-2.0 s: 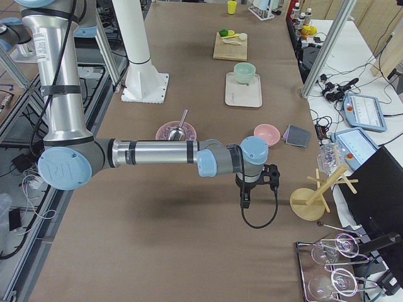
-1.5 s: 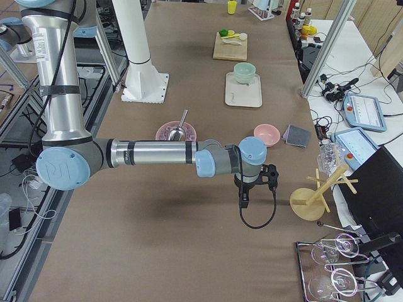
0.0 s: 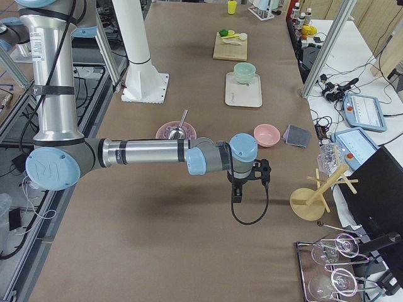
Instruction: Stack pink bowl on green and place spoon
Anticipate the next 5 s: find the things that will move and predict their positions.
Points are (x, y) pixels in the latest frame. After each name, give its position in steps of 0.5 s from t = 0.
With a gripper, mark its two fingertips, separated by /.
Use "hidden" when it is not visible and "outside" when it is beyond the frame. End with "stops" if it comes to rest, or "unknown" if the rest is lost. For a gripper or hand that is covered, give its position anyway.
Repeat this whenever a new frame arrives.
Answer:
robot's left gripper: outside/(231, 1) outside/(231, 1) outside/(232, 1) outside outside outside outside outside outside outside/(234, 1) (241, 1)/(238, 6)
robot's right gripper: (235, 177)/(236, 198) (234, 177)/(235, 198) (232, 179)/(232, 200) (230, 180)/(230, 201) (230, 182)/(230, 203) (230, 182)/(230, 203) (231, 181)/(231, 202) (232, 180)/(232, 201) (233, 178)/(234, 199) (237, 175)/(238, 196) (247, 163)/(248, 183)

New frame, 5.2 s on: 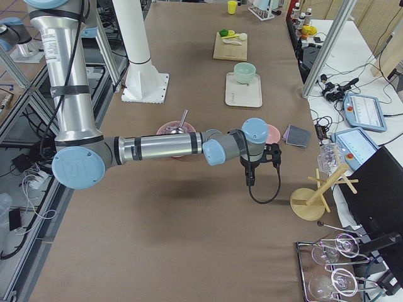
small pink bowl: (266, 135) (266, 135) (266, 135) (266, 135) (266, 135) (269, 129) (272, 120) (272, 106) (269, 92) (268, 86) (266, 82)
robot's left gripper: (243, 3)/(241, 8) (245, 7)/(241, 13) (245, 8)/(242, 14) (246, 9)/(243, 14) (247, 9)/(243, 14) (247, 9)/(243, 14) (247, 12)/(243, 17) (241, 26)/(239, 31) (237, 34)/(235, 39) (236, 36)/(234, 42) (236, 40)/(234, 45)
robot's right gripper: (250, 157)/(251, 176) (259, 141)/(261, 157) (268, 137)/(269, 152) (265, 136)/(264, 150) (262, 142)/(262, 151) (263, 145)/(263, 146) (269, 130)/(269, 131) (270, 112)/(269, 112) (267, 100)/(266, 101) (265, 94)/(265, 94) (264, 91)/(264, 92)

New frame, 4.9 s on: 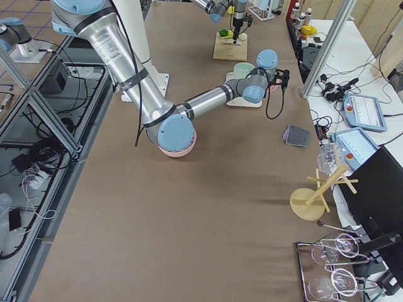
small pink bowl: (266, 82) (266, 81) (266, 81) (266, 80) (266, 73) (262, 65) (255, 64) (249, 64) (246, 65) stops
white spoon: (232, 42) (232, 42) (232, 42) (232, 41) (234, 36) (237, 29) (239, 28) stops
robot's left gripper: (236, 39)/(234, 44) (235, 41)/(234, 45) (234, 43)/(234, 45) (234, 43)/(234, 45) (236, 38)/(236, 39) (241, 29)/(241, 30) (244, 28)/(244, 29) stops
robot's right gripper: (264, 92)/(264, 92) (264, 90)/(264, 91) (264, 91)/(264, 91) (264, 91)/(263, 92) (264, 85)/(264, 85) (259, 70)/(259, 70) (248, 68)/(248, 68) (244, 71)/(244, 71) stops

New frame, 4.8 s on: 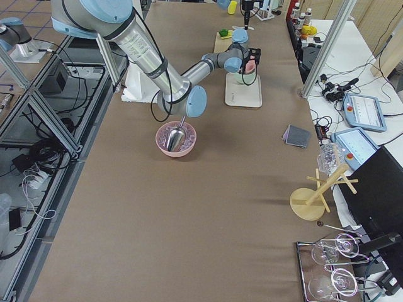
white spoon: (242, 28) (242, 28) (242, 28) (246, 31) (251, 36) (256, 47) (256, 56) (252, 62) (251, 67) stops
robot's left gripper: (246, 30)/(245, 31) (246, 30)/(245, 31) (245, 30)/(245, 31) (247, 30)/(247, 31) (253, 39)/(253, 40) (260, 53)/(260, 54) (257, 62)/(257, 63) (255, 62)/(255, 63) (253, 51)/(253, 54) (259, 25)/(259, 28) (254, 6)/(253, 12)
robot's right gripper: (243, 72)/(243, 73) (244, 72)/(244, 73) (245, 70)/(245, 76) (246, 65)/(245, 78) (249, 68)/(248, 81) (250, 79)/(249, 93) (252, 83)/(251, 97) (253, 84)/(252, 97) (255, 86)/(254, 100) (260, 111)/(262, 126) (246, 162)/(251, 181)

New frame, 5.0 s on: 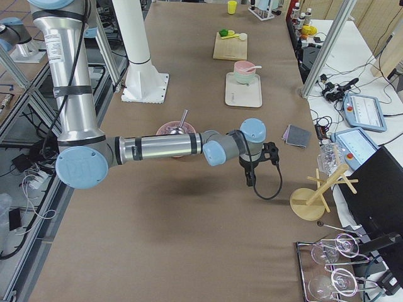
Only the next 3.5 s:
robot's left gripper: (253, 6)/(252, 11) (242, 3)/(241, 10) (238, 5)/(237, 11) (233, 5)/(233, 12) (233, 5)/(232, 10) (232, 0)/(232, 5) outside/(231, 3) outside/(230, 3)
robot's right gripper: (245, 164)/(249, 183) (234, 190)/(237, 210) (234, 192)/(235, 212) (224, 191)/(227, 211) (226, 184)/(226, 205) (226, 182)/(226, 203) (226, 179)/(225, 199) (226, 176)/(225, 197)

